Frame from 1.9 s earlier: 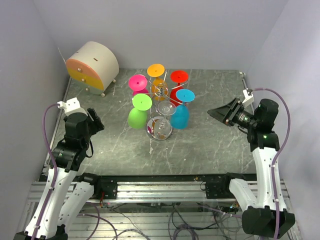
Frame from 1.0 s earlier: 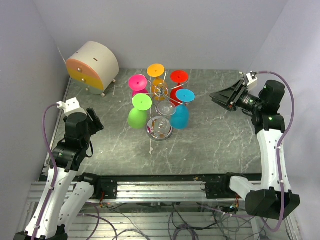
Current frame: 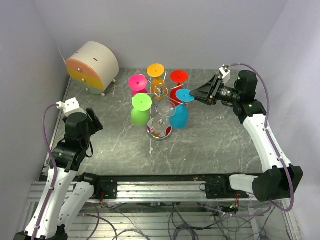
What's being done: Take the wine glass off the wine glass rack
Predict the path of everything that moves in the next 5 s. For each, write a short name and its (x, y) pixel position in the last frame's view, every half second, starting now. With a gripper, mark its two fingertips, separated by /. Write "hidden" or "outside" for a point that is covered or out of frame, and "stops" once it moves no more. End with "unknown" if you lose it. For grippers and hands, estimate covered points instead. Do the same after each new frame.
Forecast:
blue wine glass: (182, 110) (184, 105) (183, 103) (184, 103) (185, 105) (182, 107) (180, 105) (182, 98) (193, 98) (209, 95) (219, 83)
robot's left gripper: (84, 123)/(97, 118) (84, 123)/(96, 118) (84, 123)/(96, 118) (84, 123)/(96, 118) (84, 123)/(96, 118) (84, 123)/(96, 118) (83, 123)/(96, 118) (83, 123)/(95, 118) (83, 123)/(95, 118) (86, 119)/(98, 115) (115, 90)/(121, 90)
robot's right gripper: (190, 93)/(191, 96) (189, 92)/(190, 92) (189, 88)/(189, 89) (190, 89)/(191, 90) (192, 93)/(192, 93) (189, 95)/(189, 96) (185, 93)/(185, 93) (187, 86)/(187, 86) (198, 86)/(198, 86) (213, 85)/(213, 85) (221, 80)/(222, 80)

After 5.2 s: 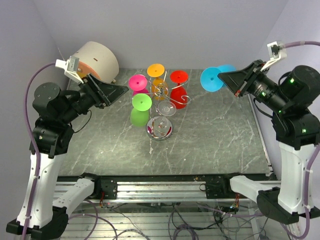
blue wine glass: (220, 77) (205, 52) (170, 60) (165, 87) (167, 87) (150, 95) (147, 97) (149, 98) (143, 101) (143, 105) (143, 109)
robot's left gripper: (123, 89)/(127, 88) (123, 96)/(127, 94) (121, 105)/(123, 101) (120, 115)/(120, 108) (124, 119)/(123, 111) (126, 119)/(125, 110) (127, 120)/(126, 114) (128, 118)/(128, 118) (128, 120)/(128, 120) (126, 122)/(126, 122) (123, 121)/(123, 121)
robot's right gripper: (219, 73)/(220, 73) (203, 46)/(203, 46) (153, 76)/(154, 75) (148, 116)/(149, 115) (147, 116)/(148, 115) (135, 125)/(136, 125) (132, 127)/(132, 126) (133, 128)/(133, 128) (145, 128)/(149, 122) (173, 120)/(180, 115) (211, 97)/(221, 95)

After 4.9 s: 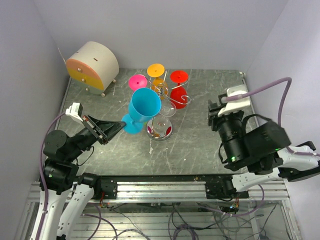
blue wine glass: (143, 109) (140, 118) (138, 127) (142, 119) (145, 110) (148, 103) (148, 99) (170, 73) (216, 38) (212, 66) (207, 94)
robot's left gripper: (124, 122)/(124, 122) (118, 125)/(118, 125) (113, 133)/(113, 133) (117, 122)/(117, 122) (118, 110)/(118, 110) (120, 105)/(120, 105) (120, 103)/(120, 103) (111, 103)/(116, 101) (98, 110)/(103, 108) (101, 121)/(106, 119) (101, 126)/(106, 124)
robot's right gripper: (209, 100)/(218, 97) (191, 79)/(203, 76) (206, 30)/(217, 29) (190, 78)/(194, 76) (181, 92)/(184, 89) (172, 94)/(175, 90) (159, 95)/(159, 94) (183, 65)/(184, 65) (238, 40)/(239, 40) (223, 85)/(223, 85) (216, 97)/(216, 97)

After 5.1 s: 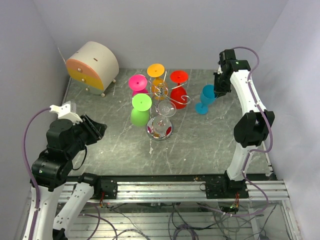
blue wine glass: (206, 98) (206, 103) stops
red wine glass: (178, 91) (178, 91) (178, 91) (178, 91) (178, 91) (178, 89) (180, 87) (182, 84) (183, 84) (186, 82) (183, 85)
robot's right gripper: (216, 97)/(217, 97) (213, 103)/(214, 104) (211, 99)/(217, 99) (202, 70)/(208, 72) (188, 70)/(191, 72) (181, 72)/(184, 74) (181, 73)/(182, 74) (179, 74)/(180, 75) (182, 73)/(182, 74) (188, 70)/(188, 70) (187, 73)/(187, 73)

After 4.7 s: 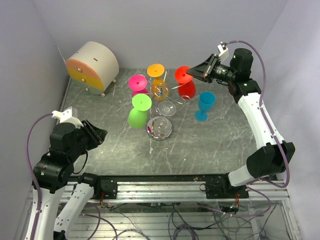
red wine glass: (186, 83) (181, 86) (177, 84) (182, 71) (182, 68) (171, 85) (159, 89) (157, 89) (152, 90) (146, 97) (142, 103)
robot's left gripper: (101, 133)/(106, 131) (101, 133)/(106, 131) (102, 133)/(106, 132) (100, 132)/(105, 130) (105, 118)/(112, 114) (120, 107)/(121, 99) (127, 109)/(126, 101) (126, 114)/(126, 106) (127, 117)/(127, 109) (129, 115)/(129, 115) (127, 117)/(127, 117)
robot's right gripper: (187, 72)/(187, 72) (184, 74)/(184, 75) (177, 71)/(177, 72) (178, 60)/(179, 60) (162, 78)/(163, 78) (157, 108)/(157, 107) (143, 116)/(144, 115) (140, 116)/(140, 115) (135, 119)/(135, 118) (131, 124)/(131, 123) (154, 124)/(161, 115)

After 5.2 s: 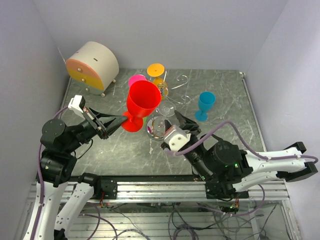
red wine glass: (142, 104) (139, 109) (137, 113) (138, 113) (138, 113) (138, 113) (139, 113) (142, 108) (179, 79) (224, 86) (230, 101)
robot's left gripper: (126, 117)/(126, 117) (119, 118)/(119, 118) (112, 119)/(112, 119) (112, 117)/(112, 117) (112, 117)/(112, 117) (112, 117)/(112, 117) (112, 117)/(112, 117) (111, 117)/(113, 116) (107, 118)/(112, 116) (107, 122)/(112, 119) (108, 126)/(114, 123)
robot's right gripper: (166, 119)/(174, 110) (182, 71)/(192, 67) (173, 71)/(177, 68) (159, 105)/(163, 100) (163, 102)/(167, 97) (163, 103)/(167, 97) (154, 105)/(157, 99) (154, 99)/(154, 98) (218, 53)/(219, 53) (256, 61)/(256, 61) (241, 101)/(242, 102)

